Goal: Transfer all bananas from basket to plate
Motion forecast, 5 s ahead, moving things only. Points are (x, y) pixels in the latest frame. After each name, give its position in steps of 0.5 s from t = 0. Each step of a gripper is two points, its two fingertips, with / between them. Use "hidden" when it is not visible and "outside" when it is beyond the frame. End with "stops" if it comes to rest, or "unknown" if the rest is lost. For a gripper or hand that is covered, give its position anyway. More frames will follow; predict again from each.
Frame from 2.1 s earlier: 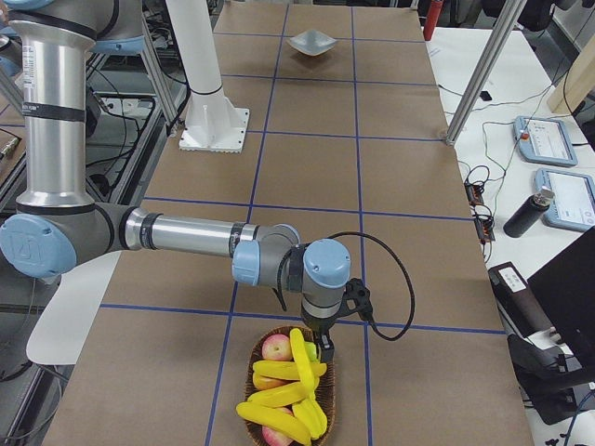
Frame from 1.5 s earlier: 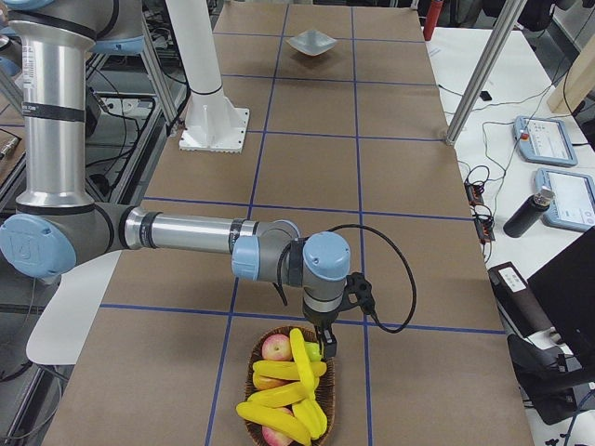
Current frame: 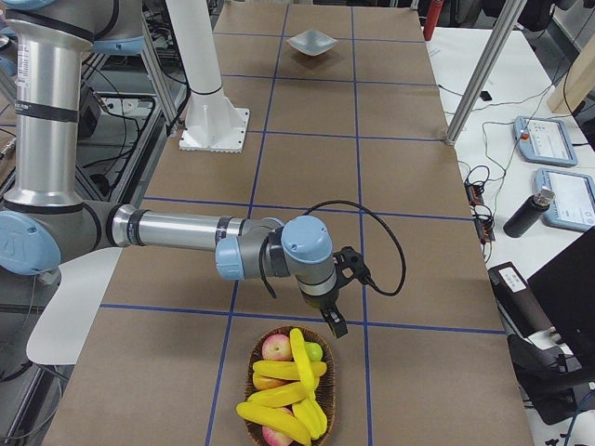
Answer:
yellow banana: (302, 361) (302, 361) (302, 361) (301, 363) (299, 370) (311, 364) (326, 356) (342, 301) (359, 212) (368, 146) (360, 124)
robot's left gripper: outside outside outside outside outside outside/(331, 0) outside outside outside (367, 12)/(361, 16) (361, 25)/(365, 23)
robot's right gripper: (315, 305)/(335, 333) (292, 333)/(322, 351) (287, 334)/(318, 347) (280, 341)/(311, 353) (284, 347)/(308, 357) (302, 349)/(316, 355) (330, 337)/(343, 344) (365, 270)/(377, 279) (378, 186)/(386, 195) (372, 135)/(378, 143) (362, 102)/(366, 108)

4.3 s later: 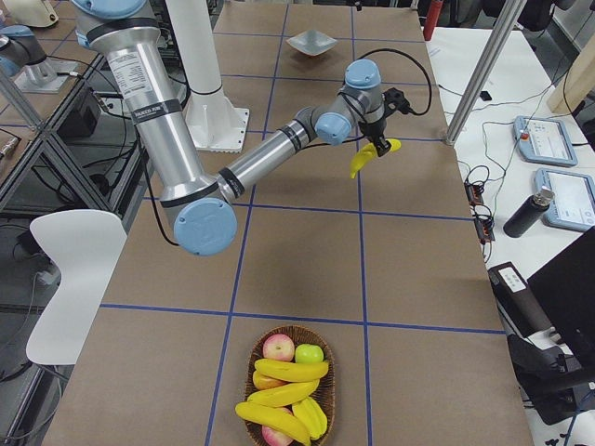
yellow banana: (371, 153) (362, 131) (354, 109) (346, 87) (336, 83) (330, 80) (324, 77) (319, 74) (322, 74) (329, 74) (342, 64)
robot's left gripper: (367, 6)/(359, 11) (363, 20)/(364, 20) (354, 43)/(360, 41) (342, 62)/(350, 59) (336, 66)/(344, 61) (337, 67)/(346, 62) (336, 70)/(343, 67) (337, 71)/(340, 70) (337, 71)/(340, 69) (341, 68)/(345, 65) (357, 55)/(361, 52)
robot's right gripper: (375, 149)/(382, 157) (365, 110)/(370, 118) (356, 91)/(361, 97) (349, 83)/(354, 85) (337, 80)/(342, 82) (329, 77)/(333, 78) (326, 73)/(330, 75) (326, 67)/(331, 70) (323, 72)/(332, 80) (324, 75)/(333, 85) (327, 85)/(337, 95)

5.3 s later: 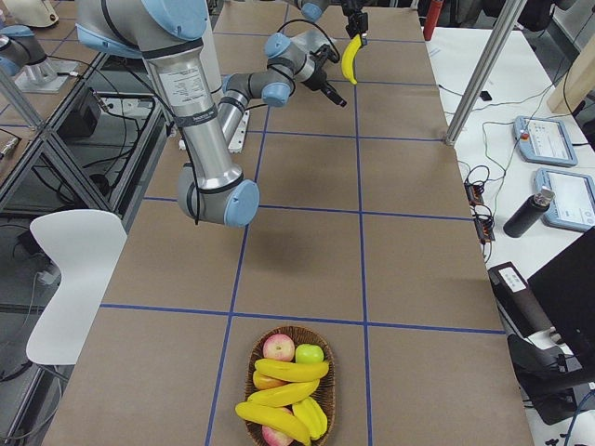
yellow banana: (350, 59) (331, 49) (321, 41) (317, 34) (314, 31) (312, 36) stops
robot's left gripper: (361, 49)/(364, 47) (345, 43)/(347, 41) (326, 34)/(327, 32) (325, 23)/(326, 22) (325, 23)/(326, 22) (324, 22)/(326, 20) (330, 17)/(330, 13) (339, 14)/(338, 9) (343, 14)/(341, 9) stops
robot's right gripper: (334, 92)/(345, 104) (355, 114)/(366, 130) (370, 144)/(385, 160) (373, 163)/(391, 180) (374, 163)/(392, 181) (376, 163)/(394, 180) (378, 179)/(399, 198) (353, 247)/(373, 273) (314, 321)/(329, 355) (289, 375)/(298, 416) (285, 398)/(283, 442)

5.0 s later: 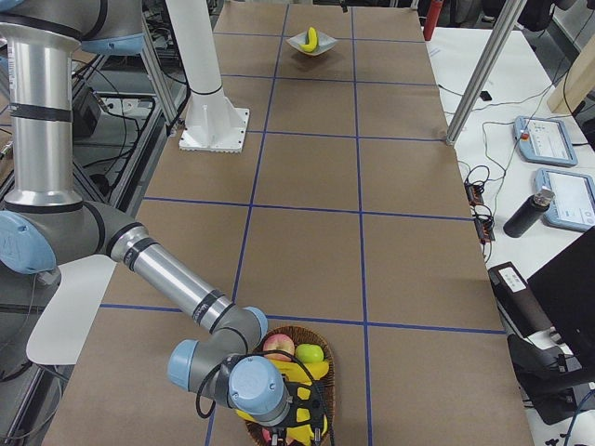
yellow banana: (275, 420) (275, 420) (275, 421) (274, 422) (281, 418) (304, 392) (336, 349) (367, 307) (370, 243) (372, 180) (375, 117)
robot's left gripper: (345, 13)/(343, 9) (345, 13)/(343, 9) (345, 13)/(343, 8) (345, 13)/(343, 9) (345, 14)/(343, 9) (346, 14)/(345, 9) (360, 14)/(359, 10) (368, 20)/(367, 17) (363, 32)/(359, 29) (353, 49)/(349, 45) (346, 62)/(340, 56)
robot's right gripper: (285, 398)/(283, 442) (288, 397)/(284, 439) (287, 397)/(283, 435) (285, 407)/(284, 428) (295, 406)/(294, 426) (323, 387)/(324, 408) (357, 351)/(357, 370) (376, 294)/(375, 311) (391, 215)/(389, 229) (399, 153)/(396, 166) (383, 111)/(379, 122)

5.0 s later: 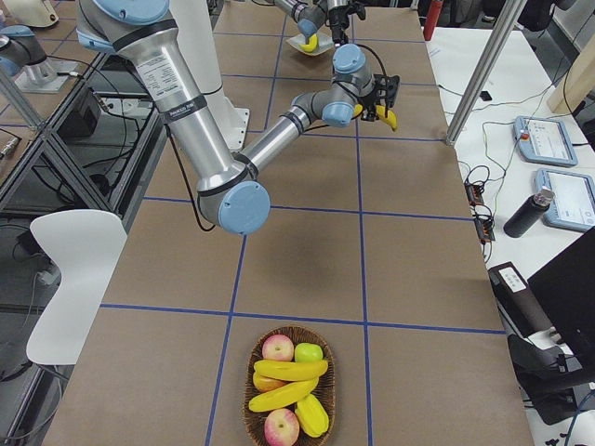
yellow banana: (375, 113) (363, 99) (351, 85) (340, 73) (337, 72) (337, 67) (341, 60) (346, 34) (343, 30) (337, 36) (330, 42)
robot's left gripper: (346, 62)/(339, 57) (340, 66)/(333, 60) (329, 72)/(321, 64) (325, 73)/(315, 65) (321, 75)/(316, 70) (321, 75)/(317, 72) (330, 63)/(327, 60) (339, 34)/(334, 33) (331, 31)/(325, 31) (327, 36)/(320, 36) (331, 36)/(320, 37)
robot's right gripper: (381, 109)/(378, 120) (358, 84)/(355, 95) (348, 70)/(346, 82) (341, 66)/(339, 77) (338, 63)/(336, 74) (344, 58)/(340, 83) (361, 98)/(357, 122) (367, 147)/(364, 170) (359, 196)/(361, 222) (347, 230)/(352, 257) (345, 238)/(351, 266)

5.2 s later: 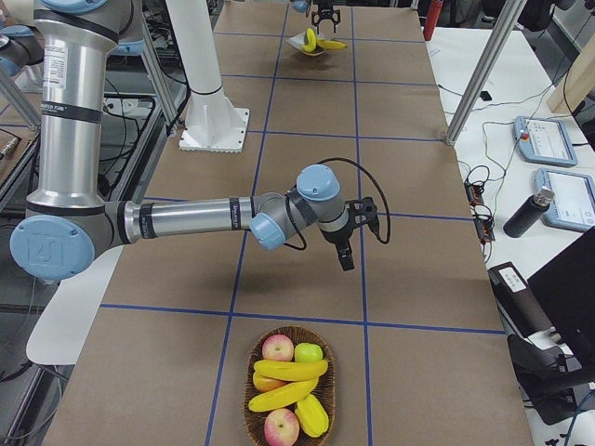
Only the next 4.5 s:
robot's left gripper: (333, 35)/(319, 36) (338, 34)/(322, 36) (349, 30)/(334, 31) (354, 28)/(339, 30) stops
robot's right gripper: (345, 238)/(351, 266) (346, 238)/(352, 266) (339, 262)/(346, 292) (303, 324)/(313, 359) (293, 351)/(300, 387) (299, 349)/(303, 384) (294, 363)/(300, 397) (292, 363)/(299, 396) (295, 375)/(300, 391) (299, 376)/(304, 391)

